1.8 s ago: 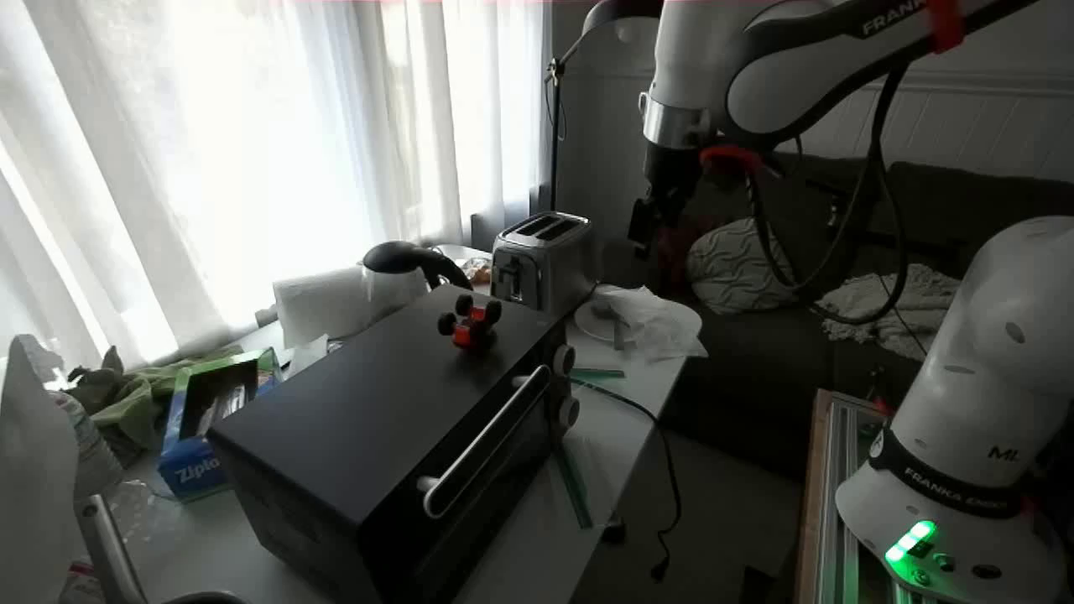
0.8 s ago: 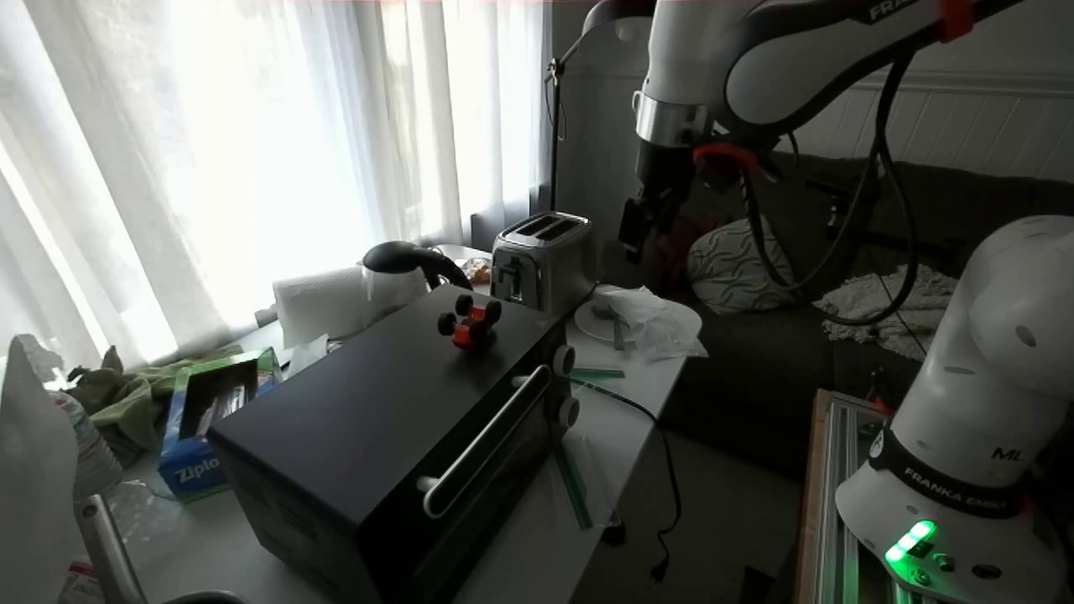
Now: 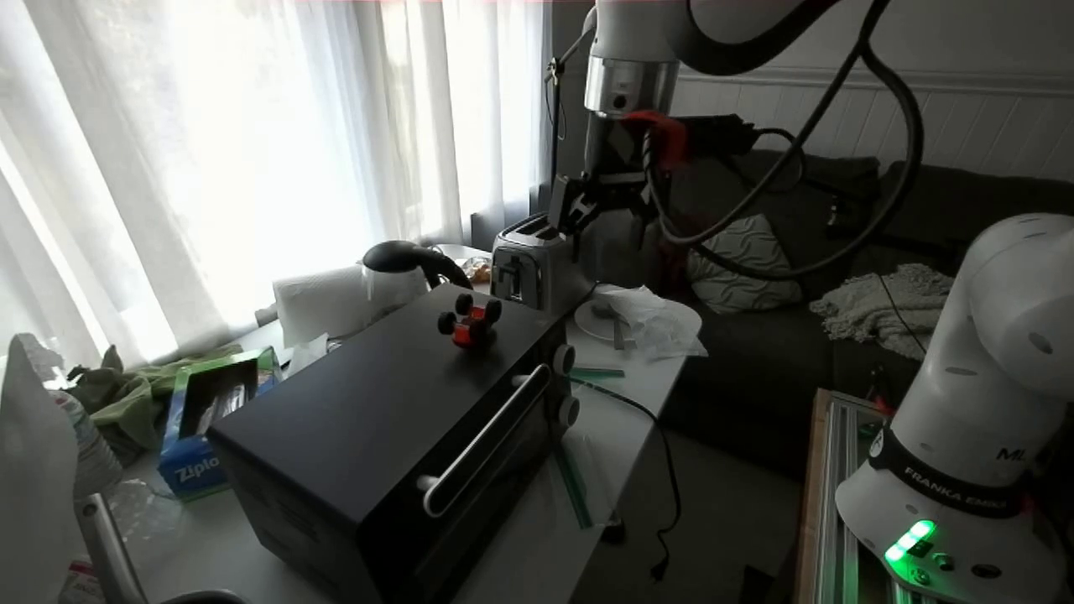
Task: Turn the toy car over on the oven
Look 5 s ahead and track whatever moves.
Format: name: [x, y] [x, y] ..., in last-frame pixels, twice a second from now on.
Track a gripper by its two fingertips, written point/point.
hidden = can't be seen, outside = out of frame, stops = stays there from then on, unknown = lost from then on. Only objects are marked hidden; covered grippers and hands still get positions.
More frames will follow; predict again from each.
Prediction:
gripper: [632, 248]/[575, 259] [611, 262]/[551, 271] [602, 268]/[542, 277] [587, 282]/[523, 285] [556, 291]/[488, 286] [534, 302]/[468, 292] [520, 307]/[456, 296] [508, 321]/[443, 308] [482, 323]/[448, 315] [462, 315]/[461, 315] [470, 306]/[446, 299]

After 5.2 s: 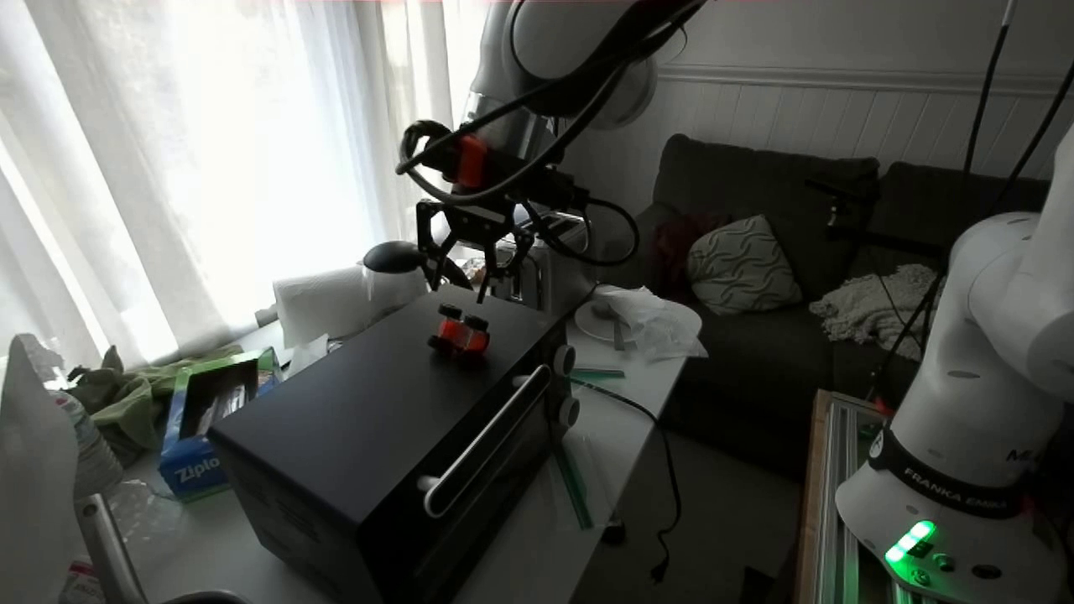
red toy car: [460, 334] [460, 334] [460, 334] [464, 334] [466, 335] [468, 336] [472, 330] [479, 316] [493, 300] [506, 283] hidden
gripper: [478, 299]/[439, 288] [523, 307]/[457, 292] [523, 322]/[459, 305] [515, 338]/[453, 318] [510, 339]/[447, 319] [504, 345]/[444, 326] [495, 346]/[444, 330] [507, 309]/[455, 297] [513, 277]/[459, 270] [528, 268]/[475, 268] [519, 290]/[467, 293]

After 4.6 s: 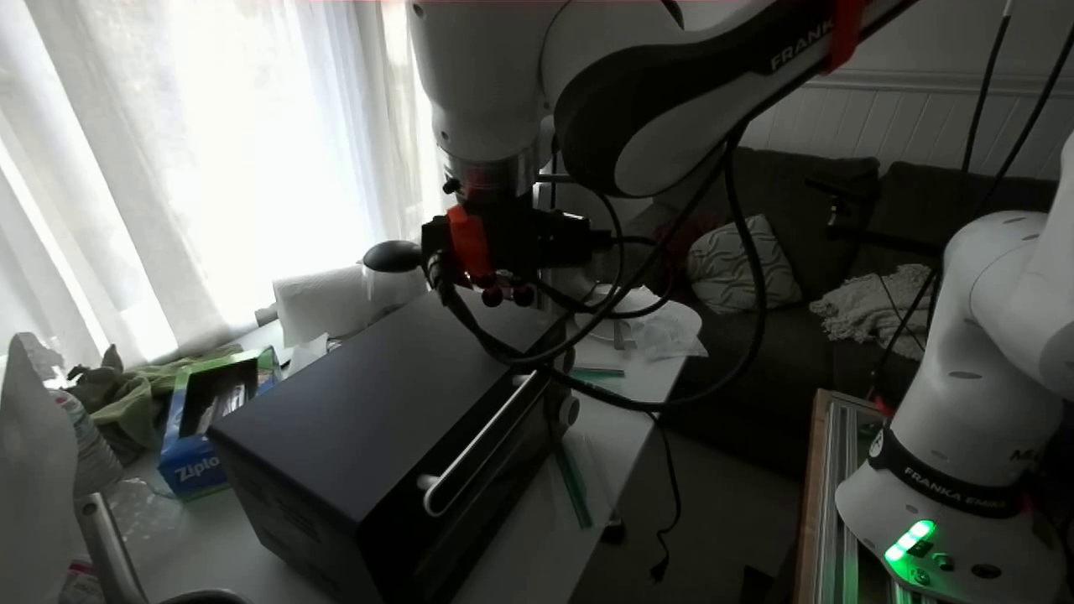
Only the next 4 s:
red toy car: [508, 280] hidden hidden hidden hidden hidden hidden [477, 317] [477, 317]
gripper: [529, 273]/[476, 275] [516, 290]/[464, 293] [504, 292]/[451, 294] [497, 287]/[445, 290] [499, 286]/[447, 291] [501, 286]/[444, 292] [496, 284]/[428, 291] [486, 256]/[414, 257] [501, 234]/[427, 222]

